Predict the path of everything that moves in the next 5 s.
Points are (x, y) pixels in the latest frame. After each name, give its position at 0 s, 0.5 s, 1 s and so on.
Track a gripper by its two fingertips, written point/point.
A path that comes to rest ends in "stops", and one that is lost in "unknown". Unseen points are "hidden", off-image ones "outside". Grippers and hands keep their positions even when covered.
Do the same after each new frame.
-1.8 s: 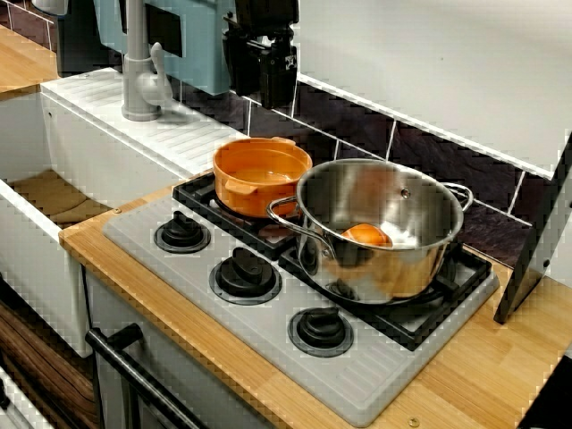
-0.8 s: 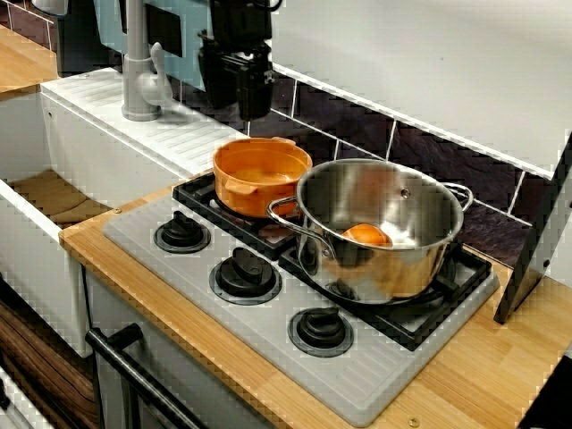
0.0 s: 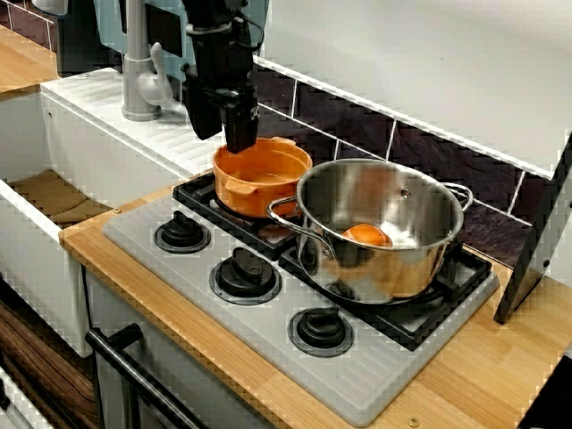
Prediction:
orange pot: (262, 177) (261, 176) (261, 174) (261, 174) (251, 172) (251, 158) (261, 95) (279, 108) (292, 103) (301, 93) (312, 87)
black robot gripper: (206, 136)/(240, 149) (204, 136)/(239, 150) (202, 136)/(238, 151) (205, 146)/(238, 160) (209, 156)/(223, 164) (209, 141)/(224, 149) (219, 79)/(233, 85) (238, 89)/(250, 95) (249, 82)/(261, 88) (258, 70)/(269, 76) (268, 63)/(279, 69)

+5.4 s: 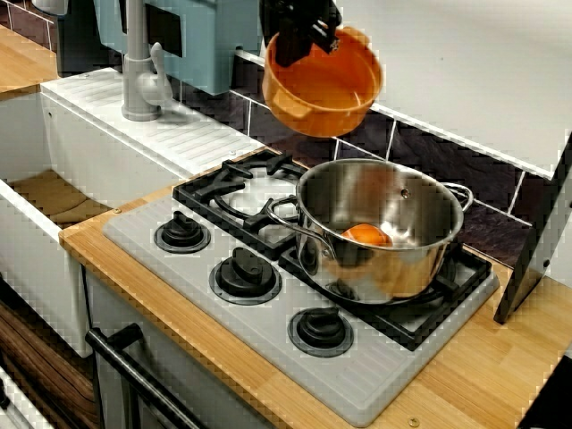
orange pot: (322, 82) (337, 75) (345, 64) (342, 76) (338, 86) (333, 80) (324, 67) (308, 62) (292, 70) (274, 99) (261, 114)
black robot gripper: (277, 59)/(288, 64) (291, 49)/(301, 55) (300, 38)/(310, 43) (299, 48)/(308, 54) (296, 57)/(306, 63) (290, 53)/(300, 59) (279, 42)/(290, 47) (267, 41)/(280, 47) (253, 52)/(267, 58) (237, 80)/(251, 86) (223, 96)/(237, 103)

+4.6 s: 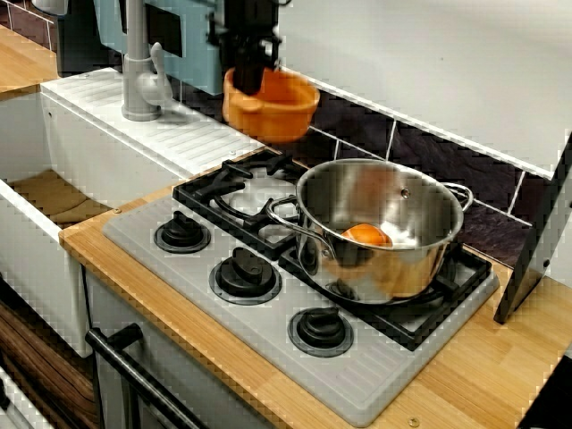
orange pot: (271, 105) (258, 116) (247, 125) (246, 142) (247, 157) (251, 170) stops
black robot gripper: (233, 86)/(248, 92) (220, 98)/(234, 105) (209, 108)/(223, 115) (209, 125)/(223, 132) (210, 135)/(227, 144) (214, 136)/(237, 148) (220, 116)/(252, 131) (227, 91)/(259, 100) (241, 78)/(273, 87) (250, 84)/(282, 93) (263, 106)/(296, 118)

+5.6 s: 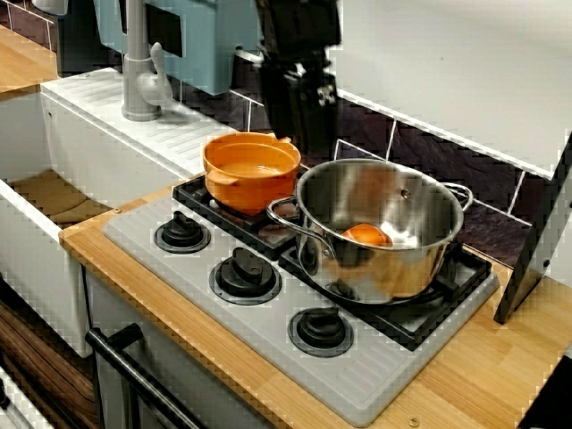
large steel pot: (376, 230) (376, 230) (376, 230) (376, 230) (376, 230) (375, 229) (375, 229) (374, 229) (368, 226) (363, 225) (363, 225)
toy salmon sushi: (364, 245) (364, 245) (364, 245) (364, 245) (364, 245) (361, 245) (359, 244) (356, 244) (352, 237) (355, 216) (351, 160)
black robot gripper: (282, 136)/(316, 150) (303, 167)/(336, 181) (324, 177)/(361, 194) (348, 187)/(388, 208) (354, 189)/(396, 213) (348, 202)/(392, 225) (341, 214)/(388, 237) (335, 226)/(383, 250) (335, 225)/(384, 248) (346, 210)/(389, 230) (344, 154)/(387, 172)

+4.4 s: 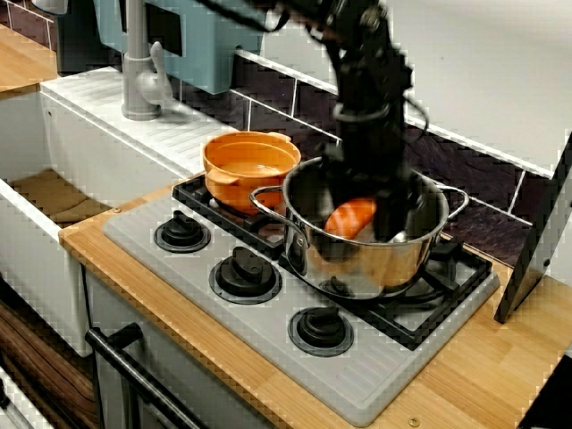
toy salmon sushi: (352, 224) (356, 175) (329, 99) (272, 80) (246, 74) (243, 68) (241, 83) (237, 104) (233, 130) (242, 160) (247, 169)
black robot gripper: (343, 218)/(386, 239) (349, 170)/(392, 187) (323, 93)/(366, 110) (264, 74)/(308, 90) (237, 67)/(280, 83) (234, 61)/(276, 77) (233, 77)/(273, 93) (230, 97)/(268, 115) (228, 122)/(265, 140) (231, 148)/(270, 164) (229, 155)/(271, 170)

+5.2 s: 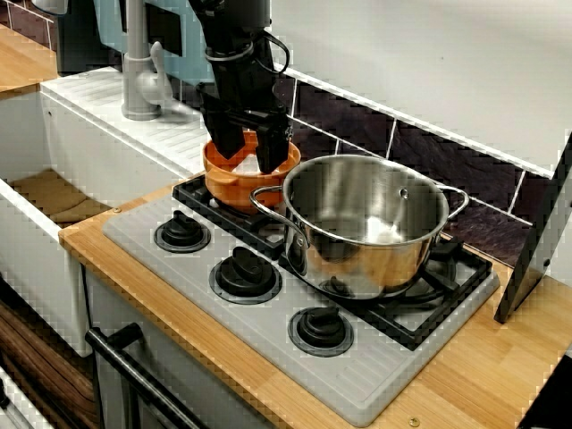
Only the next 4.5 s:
black robot gripper: (228, 156)/(271, 171) (216, 137)/(260, 149) (203, 114)/(249, 123) (189, 108)/(236, 116) (171, 109)/(217, 118) (178, 117)/(224, 127) (184, 130)/(229, 142) (185, 136)/(228, 150) (181, 141)/(223, 156) (178, 145)/(219, 159)

